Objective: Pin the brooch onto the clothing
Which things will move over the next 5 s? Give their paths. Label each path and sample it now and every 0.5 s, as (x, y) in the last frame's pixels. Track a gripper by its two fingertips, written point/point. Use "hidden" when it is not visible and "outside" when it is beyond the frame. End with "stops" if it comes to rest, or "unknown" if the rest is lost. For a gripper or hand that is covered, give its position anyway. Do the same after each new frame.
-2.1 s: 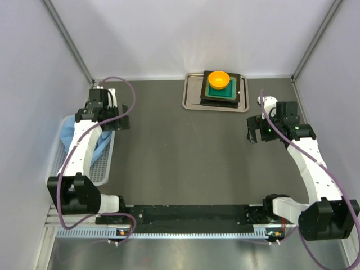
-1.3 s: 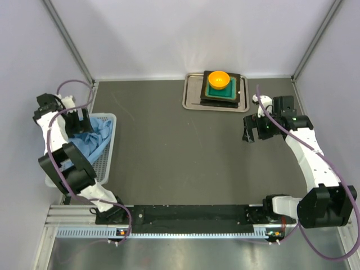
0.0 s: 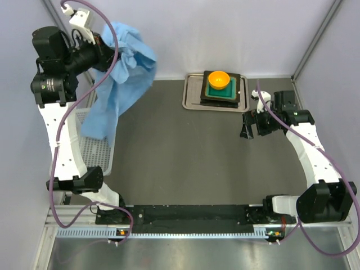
light blue shirt: (121, 78) (148, 70) (193, 90) (214, 113) (182, 149) (177, 151) (175, 152) (175, 153) (180, 152) (180, 153) (182, 141)
robot's left gripper: (120, 53)/(120, 53) (134, 17)/(134, 17) (197, 37)/(197, 37) (217, 67)/(217, 67) (164, 138)/(165, 138) (139, 132)/(146, 137) (130, 129)/(138, 137) (134, 143)/(139, 155) (139, 149)/(140, 160) (139, 143)/(140, 154) (139, 125)/(139, 125)
robot's right gripper: (241, 135)/(257, 130) (241, 135)/(257, 130) (239, 134)/(255, 128) (240, 133)/(256, 128) (243, 139)/(257, 132) (218, 141)/(228, 127) (199, 148)/(198, 131) (200, 135)/(200, 135) (201, 119)/(201, 119) (204, 122)/(204, 122) (212, 110)/(212, 110)

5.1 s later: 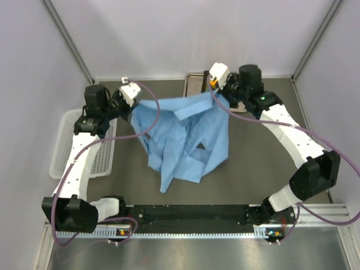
light blue shirt: (183, 136) (198, 94) (214, 101) (211, 136) (202, 159) (194, 177) (194, 178) (194, 178) (195, 177) (197, 172) (198, 165)
robot's left gripper: (138, 103)/(138, 103) (135, 60)/(135, 60) (122, 49)/(122, 49) (115, 68)/(115, 68) (147, 109)/(147, 109) (147, 124)/(151, 124) (163, 112)/(167, 126) (173, 124)/(173, 139) (175, 126)/(174, 135) (174, 118)/(174, 118) (174, 109)/(174, 109)
robot's right gripper: (219, 89)/(219, 89) (252, 44)/(252, 44) (293, 40)/(293, 40) (307, 65)/(307, 65) (223, 101)/(223, 100) (214, 115)/(221, 103) (258, 146)/(267, 135) (261, 178)/(268, 170) (263, 176)/(263, 176) (291, 147)/(291, 147) (304, 134)/(304, 134)

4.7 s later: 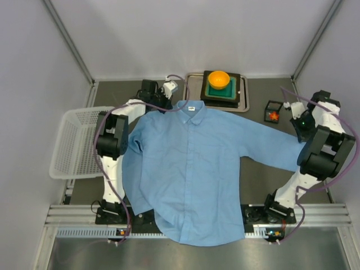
light blue shirt: (198, 167) (198, 163) (196, 164) (194, 164) (194, 164) (193, 164) stops
robot's left gripper: (172, 108)/(172, 108) (174, 107)/(174, 107) (168, 105)/(175, 109) (165, 102)/(173, 106) (166, 101)/(175, 106) (165, 102)/(174, 107) (162, 103)/(172, 108) (158, 105)/(168, 109) (156, 106)/(166, 110) stops
robot's right gripper: (300, 142)/(300, 142) (303, 130)/(303, 130) (247, 143)/(253, 139) (267, 128)/(279, 124) (277, 132)/(288, 129) (277, 136)/(277, 136) (231, 161)/(236, 154) (226, 142)/(234, 135) (222, 143)/(229, 137) (221, 146)/(231, 141) (223, 147)/(232, 142)

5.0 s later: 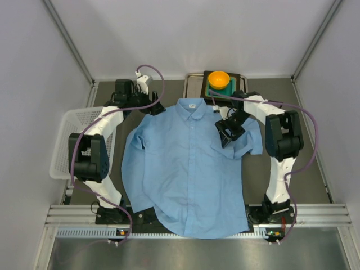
light blue shirt: (191, 165) (191, 165) (198, 162) (200, 162) (203, 163) stops
robot's left gripper: (155, 106)/(165, 109) (155, 106)/(165, 109) (156, 105)/(165, 110) (155, 108)/(165, 114) (155, 109)/(165, 114) (151, 118)/(161, 123) (144, 119)/(154, 124) (141, 123)/(152, 129) (133, 145)/(141, 156) (128, 150)/(136, 159) (148, 134)/(148, 134)
robot's right gripper: (223, 147)/(231, 143) (237, 136)/(237, 136) (328, 118)/(328, 118) (352, 107)/(352, 107) outside (328, 144)/(328, 144) (334, 150)/(335, 150) (326, 167)/(338, 157) (295, 154)/(311, 140) (252, 161)/(263, 152) (252, 160)/(262, 153)

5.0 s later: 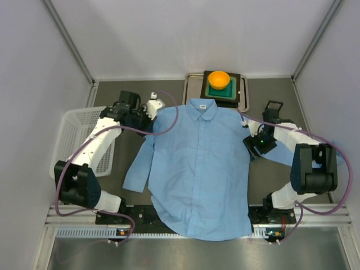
robot's left gripper: (153, 133)/(153, 133) (189, 131)/(197, 140) (145, 153)/(143, 172) (147, 167)/(141, 183) (144, 166)/(144, 166) (143, 155)/(140, 172) (142, 165)/(137, 179) (141, 167)/(141, 167) (113, 104)/(113, 104) (66, 110)/(66, 110) (61, 126)/(81, 125)
robot's right gripper: (252, 159)/(262, 153) (250, 155)/(262, 148) (248, 154)/(260, 148) (247, 155)/(259, 149) (248, 153)/(259, 147) (247, 153)/(259, 146) (247, 153)/(259, 146) (247, 153)/(259, 146) (247, 152)/(258, 146) stops

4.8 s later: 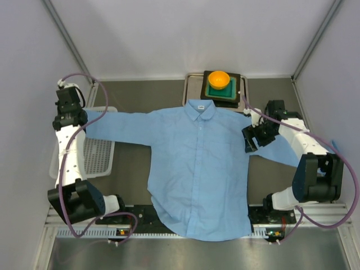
robot's left gripper: (64, 123)/(67, 123) (79, 113)/(100, 119) (108, 125)/(123, 126) (105, 124)/(120, 120) (103, 124)/(118, 119) (102, 123)/(118, 119) (103, 123)/(118, 119) (103, 123)/(118, 118) (104, 123)/(119, 118) (106, 120)/(121, 118) (125, 103)/(141, 111)
robot's right gripper: (246, 151)/(257, 145) (236, 155)/(246, 146) (191, 175)/(192, 165) (159, 202)/(158, 196) (150, 205)/(148, 201) (154, 208)/(150, 200) (154, 206)/(151, 202) (154, 203)/(154, 203) (144, 206)/(144, 206) (162, 203)/(153, 181) (215, 113)/(228, 100)

